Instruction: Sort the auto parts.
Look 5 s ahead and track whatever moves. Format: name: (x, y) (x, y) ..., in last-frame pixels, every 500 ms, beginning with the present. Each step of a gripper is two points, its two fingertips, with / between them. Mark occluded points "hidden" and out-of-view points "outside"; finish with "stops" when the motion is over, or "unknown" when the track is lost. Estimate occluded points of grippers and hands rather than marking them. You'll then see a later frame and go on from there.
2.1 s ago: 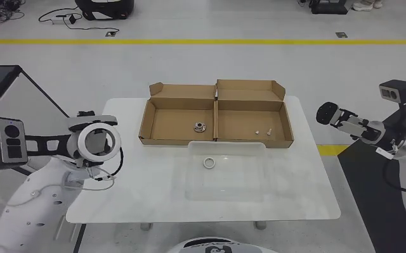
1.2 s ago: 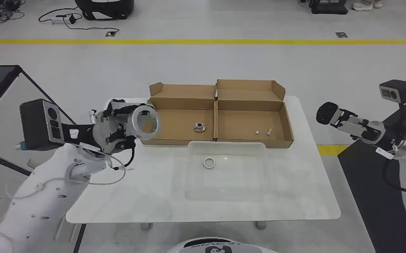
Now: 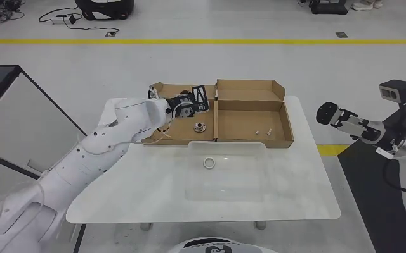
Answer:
white ring: (202, 107) (194, 112) (187, 117) (185, 123) (185, 125) (185, 125) hidden hidden hidden (185, 125) (185, 125)
robot's left gripper: (203, 99)/(203, 100) (194, 104)/(194, 104) (186, 113)/(186, 113) (184, 118)/(184, 118) (185, 118)/(185, 123) (189, 90)/(187, 121) (208, 93)/(200, 130) (226, 121)/(220, 163) (234, 134)/(229, 176) (231, 137)/(225, 175) (225, 159)/(224, 166)

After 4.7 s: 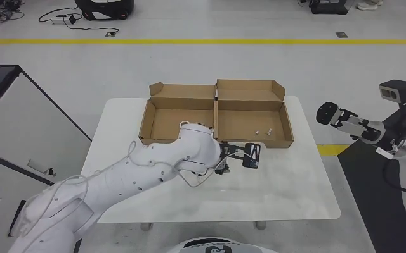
robot's left gripper: (231, 145)/(226, 174) (218, 158)/(217, 165) (213, 155)/(211, 166) (211, 153)/(208, 164) (211, 154)/(206, 168) (214, 156)/(206, 177) (214, 157)/(208, 173) (212, 159)/(208, 173) (210, 160)/(207, 173) (210, 163)/(207, 175) (211, 164)/(208, 176)

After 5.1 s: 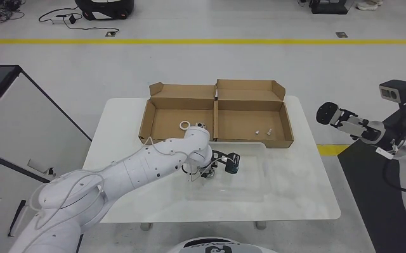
white ring: (209, 173) (209, 174) (209, 174) (212, 163) (215, 148) (216, 133) (216, 117) (188, 102) (136, 97) (113, 99) (125, 107)
robot's left gripper: (211, 164)/(208, 176) (211, 162)/(208, 175) (209, 170)/(209, 171) (219, 160)/(219, 161) (236, 142)/(236, 143) (236, 125)/(236, 126) (221, 108)/(221, 109) (191, 91)/(192, 92) (137, 81)/(137, 82) (102, 81)/(103, 83) (136, 95)/(137, 96)

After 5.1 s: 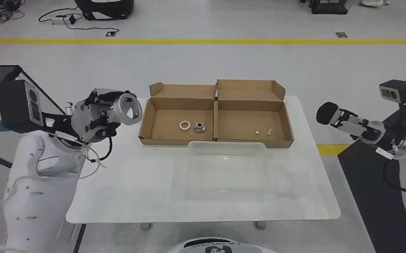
white ring: (129, 109) (120, 111) (129, 114) (80, 114) (138, 120) (93, 117) (141, 107) (189, 97) (198, 95) (183, 100) (177, 111)
robot's left gripper: (130, 95)/(130, 96) (74, 89)/(74, 91) (131, 100)/(131, 101) (82, 95)/(82, 97) (139, 105)/(139, 106) (96, 98)/(96, 100) (144, 110)/(144, 111) (197, 99)/(198, 99) (204, 79)/(205, 80) (180, 97)/(181, 98) (177, 106)/(177, 106)

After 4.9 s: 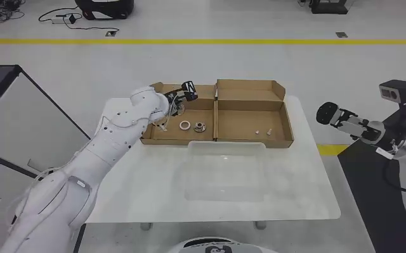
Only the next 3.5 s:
white ring: (178, 109) (174, 115) (169, 120) (168, 124) (169, 126) (169, 126) hidden (169, 126)
robot's left gripper: (177, 105)/(177, 105) (172, 111)/(172, 112) (167, 116)/(167, 117) (166, 120)/(166, 120) (160, 108)/(169, 129) (175, 90)/(185, 120) (186, 89)/(197, 127) (153, 85)/(171, 128)

